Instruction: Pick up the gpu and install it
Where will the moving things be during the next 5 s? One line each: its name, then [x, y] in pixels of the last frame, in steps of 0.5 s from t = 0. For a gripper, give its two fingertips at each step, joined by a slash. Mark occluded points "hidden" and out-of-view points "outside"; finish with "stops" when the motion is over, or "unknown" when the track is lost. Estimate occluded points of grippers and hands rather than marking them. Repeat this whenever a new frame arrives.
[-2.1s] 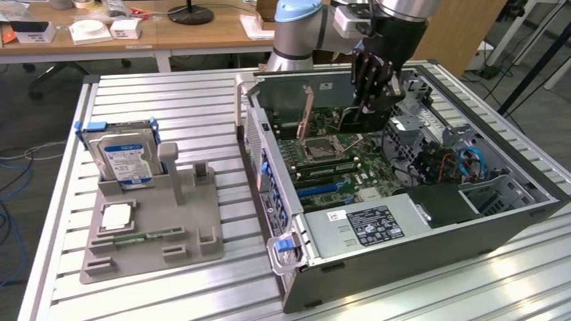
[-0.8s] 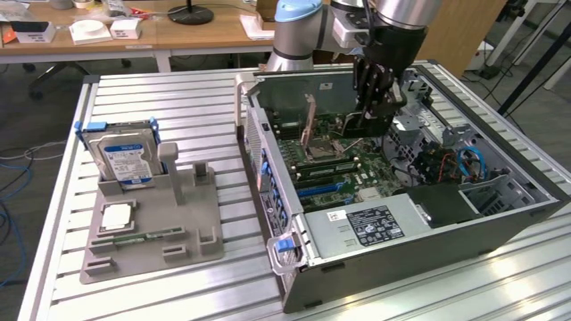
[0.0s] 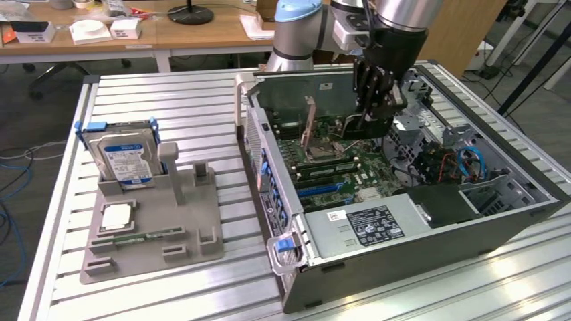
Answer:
black graphics card with metal bracket: [349, 128] [347, 133] [343, 138] [339, 142] [337, 146] [336, 151] [335, 155] [335, 160] [333, 162] stops
gripper: [359, 121]/[363, 127] [356, 126]/[360, 133] [350, 131]/[354, 138] [345, 136]/[348, 143] [344, 139]/[348, 146] [346, 144]/[349, 151] [344, 149]/[347, 156] [342, 153]/[345, 160] [340, 156]/[344, 163] stops

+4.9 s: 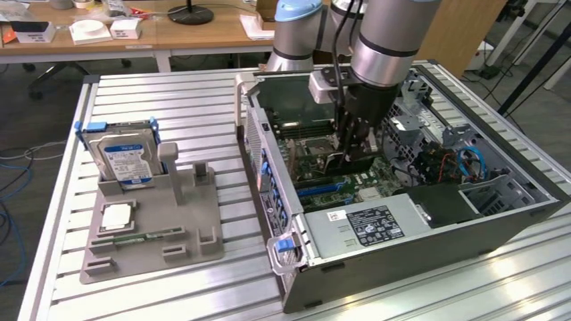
black graphics card with metal bracket: [333, 165] [331, 169] [328, 171] [326, 173] [326, 173] [325, 175] [324, 176] stops
gripper: [341, 159]/[344, 166] [337, 163]/[341, 170] [333, 166]/[336, 173] [331, 167]/[334, 175] [330, 168]/[333, 175] [330, 169]/[333, 176] [329, 171]/[332, 178] stops

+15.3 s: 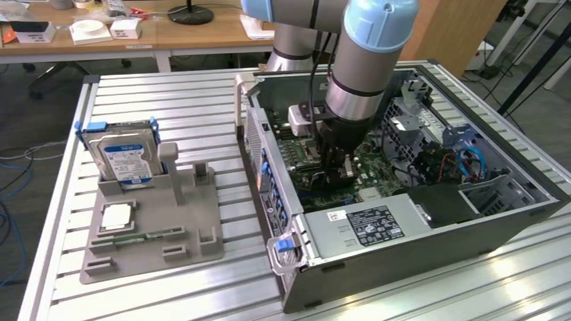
gripper: [323, 179]/[326, 186] [323, 179]/[326, 186] [322, 176]/[327, 189] [323, 167]/[331, 184] [326, 158]/[333, 176] [327, 161]/[332, 173] [328, 166]/[330, 169] [328, 171]/[328, 171] [327, 174]/[327, 174] [327, 172]/[327, 172] [325, 166]/[325, 166]

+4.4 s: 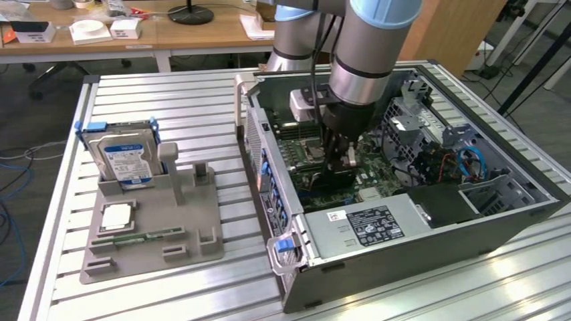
gripper: [327, 173]/[327, 174] [326, 167]/[326, 167] [318, 166]/[318, 166] [314, 163]/[314, 163] [311, 158]/[311, 159] [304, 157]/[304, 158] [291, 160]/[291, 160] [288, 165]/[288, 165] stops

